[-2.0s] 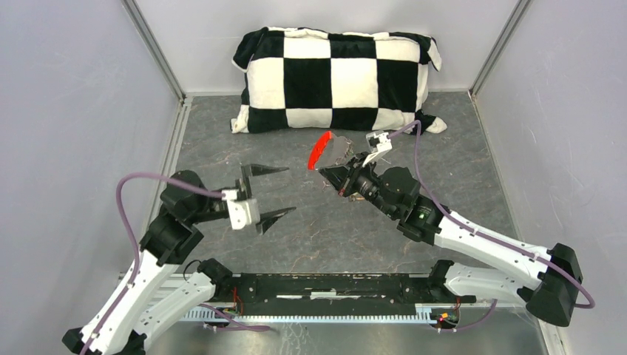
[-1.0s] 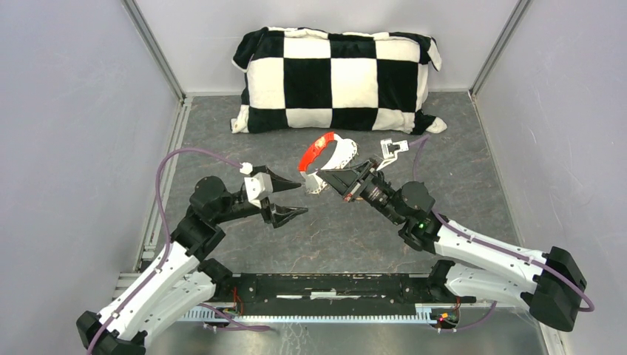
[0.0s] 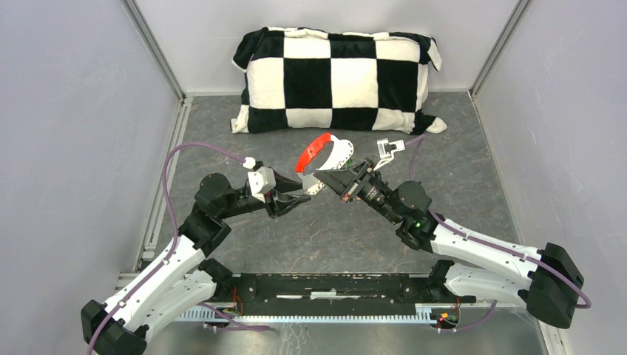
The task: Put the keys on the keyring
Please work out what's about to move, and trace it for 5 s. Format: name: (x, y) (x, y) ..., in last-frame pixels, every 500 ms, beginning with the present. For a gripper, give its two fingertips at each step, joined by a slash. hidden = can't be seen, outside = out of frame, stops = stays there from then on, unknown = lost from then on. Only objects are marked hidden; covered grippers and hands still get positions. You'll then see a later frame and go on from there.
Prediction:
metal keyring with red handle: (324, 164) (324, 165) (324, 167) (321, 179) (310, 194) (305, 211) (302, 233) (301, 229) (301, 225) (303, 225) (307, 227)
green-headed key: (350, 164) (350, 165) (350, 165) hidden (305, 218) (327, 221) (307, 259) (307, 255) (307, 251) (310, 249) (313, 249)
robot's left gripper: (307, 186)/(310, 195) (306, 190)/(307, 196) (306, 192)/(306, 192) (300, 181)/(300, 181) (301, 190)/(301, 190) (297, 209)/(297, 209) (294, 225)/(294, 225) (297, 218)/(297, 218) (297, 217)/(297, 217) (297, 217)/(297, 217) (296, 205)/(295, 221)
robot's right gripper: (316, 171)/(316, 171) (316, 172)/(316, 172) (316, 172)/(316, 172) (317, 186)/(329, 183) (327, 242)/(338, 222) (324, 224)/(336, 195) (305, 219)/(307, 188) (300, 222)/(298, 204) (300, 221)/(299, 216) (298, 217)/(298, 217) (306, 220)/(306, 220)

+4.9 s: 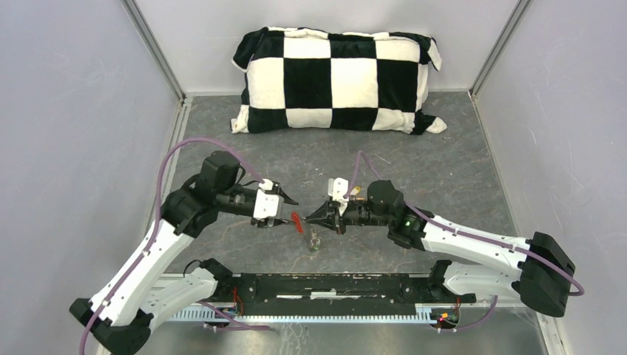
green-headed key: (313, 249) (307, 247) (309, 242) (308, 245) (309, 254) (309, 263) (304, 254) (308, 248) (307, 248) (314, 252) (320, 238)
robot's left gripper: (298, 206)/(296, 222) (299, 208)/(301, 223) (305, 210)/(305, 219) (305, 220)/(305, 222) (304, 221)/(304, 221) (295, 226)/(295, 226) (295, 227)/(295, 227) (299, 223)/(299, 223) (299, 222)/(299, 222) (299, 214)/(298, 223) (297, 216)/(297, 220)
robot's right gripper: (305, 220)/(305, 220) (310, 210)/(310, 210) (307, 211)/(307, 211) (306, 216)/(306, 216) (306, 223)/(308, 209) (310, 225)/(312, 200) (306, 230)/(305, 209) (298, 234)/(296, 219) (296, 222)/(296, 222) (303, 219)/(303, 219) (309, 205)/(309, 205)

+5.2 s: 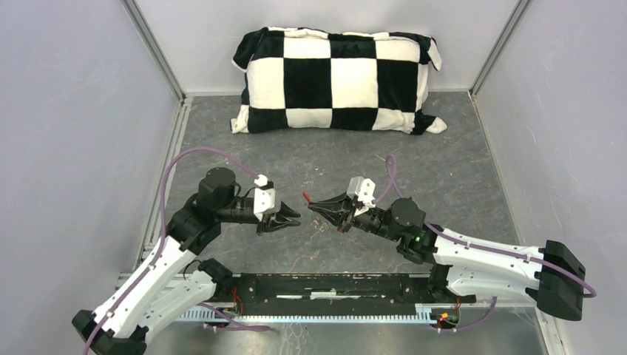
metal keyring with red handle: (313, 210) (308, 223) (306, 225) (310, 222) (306, 227) (308, 223) (309, 225) (309, 225) (309, 225) (308, 226) (302, 238)
green-headed key: (322, 228) (310, 249) (302, 256) (317, 246) (305, 255) (313, 246) (315, 247) (315, 248) (314, 249) (312, 252) (301, 269)
robot's left gripper: (301, 217)/(301, 222) (307, 213)/(306, 229) (306, 214)/(305, 225) (306, 220)/(306, 223) (305, 222)/(305, 222) (305, 220)/(305, 220) (305, 220)/(304, 225) (306, 222)/(306, 223) (306, 221)/(306, 221) (304, 225)/(304, 225) (299, 231)/(299, 231)
robot's right gripper: (308, 205)/(308, 205) (305, 210)/(305, 210) (304, 214)/(304, 214) (303, 217)/(303, 217) (304, 218)/(304, 218) (304, 218)/(304, 218) (304, 218)/(304, 218) (305, 218)/(305, 218) (305, 217)/(305, 217) (308, 221)/(315, 198) (346, 194)/(364, 188)

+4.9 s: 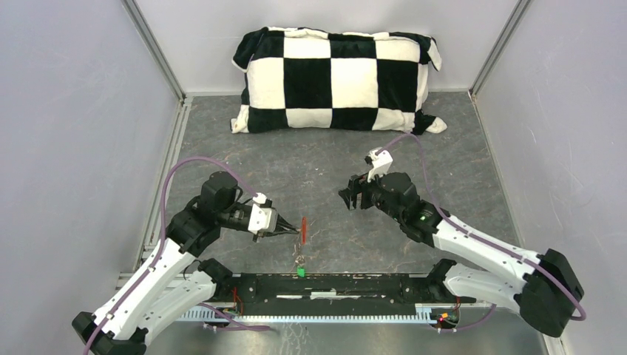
yellow-headed key: hidden (354, 193) hidden hidden hidden (338, 204) (320, 226) (312, 231) (310, 238) stops
robot's right gripper: (340, 190)/(358, 182) (356, 205)/(367, 201) (349, 196)/(356, 192) (348, 194)/(352, 192) (350, 192)/(350, 192) (345, 200)/(345, 200) (323, 219)/(323, 219) (318, 231)/(318, 231) (313, 238)/(313, 238) stops

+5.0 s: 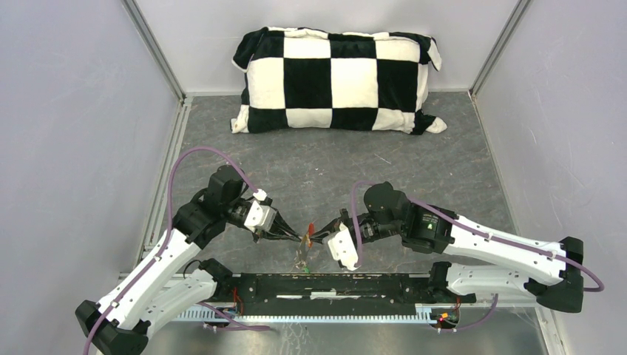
metal keyring with red handle: (306, 243) (306, 243) (306, 242) (305, 242) (305, 242) (303, 244) (304, 243) (305, 242) (308, 232) (308, 225) (308, 217)
green-headed key: (305, 269) (305, 268) (305, 267) (305, 267) (305, 268) (304, 268) (307, 265) (305, 263) (310, 257) (310, 258) (311, 247)
yellow-headed key: (307, 239) (307, 238) (307, 238) (305, 237) (303, 235) (302, 235) (303, 233) (306, 230) (309, 217) (310, 210) (310, 203)
robot's left gripper: (302, 240)/(302, 240) (302, 240)/(302, 240) (302, 239)/(302, 239) (302, 239)/(302, 239) (301, 239)/(301, 239) (301, 238)/(301, 238) (301, 236)/(301, 236) (302, 235)/(302, 235) (305, 222)/(305, 222) (306, 216)/(306, 216) (306, 210)/(306, 210)
robot's right gripper: (310, 239)/(310, 239) (309, 239)/(309, 239) (307, 239)/(307, 239) (305, 237)/(305, 237) (302, 236)/(302, 236) (296, 232)/(296, 232) (299, 225)/(299, 225) (299, 226)/(297, 218) (303, 204)/(303, 190) (316, 195)/(317, 177) (309, 214)/(307, 193)

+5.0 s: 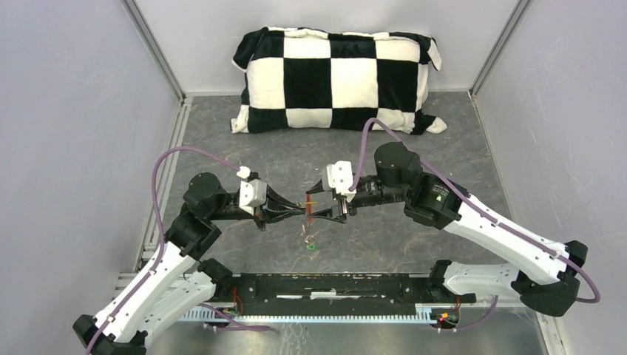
metal keyring with red handle: (308, 217) (308, 216) (309, 218) (308, 219) (303, 226) (304, 238) (303, 236) (302, 232) stops
yellow-headed key: (310, 203) (308, 204) (307, 206) (306, 208) (302, 215) (298, 226) (299, 225) (298, 220) stops
robot's left gripper: (306, 210)/(306, 210) (305, 208)/(305, 208) (305, 209)/(305, 209) (305, 208)/(305, 212) (293, 204)/(294, 225) (296, 207)/(294, 229) (297, 225)/(296, 228) (292, 217)/(292, 217) (288, 219)/(287, 223) (288, 206)/(288, 219) (295, 214)/(289, 226)
robot's right gripper: (309, 214)/(307, 193) (305, 212)/(304, 201) (303, 206)/(303, 206) (301, 208)/(301, 208) (303, 215)/(303, 215) (302, 226)/(302, 226) (302, 225)/(302, 225) (301, 216)/(301, 216) (299, 207)/(299, 207) (300, 214)/(300, 214) (299, 219)/(299, 219)

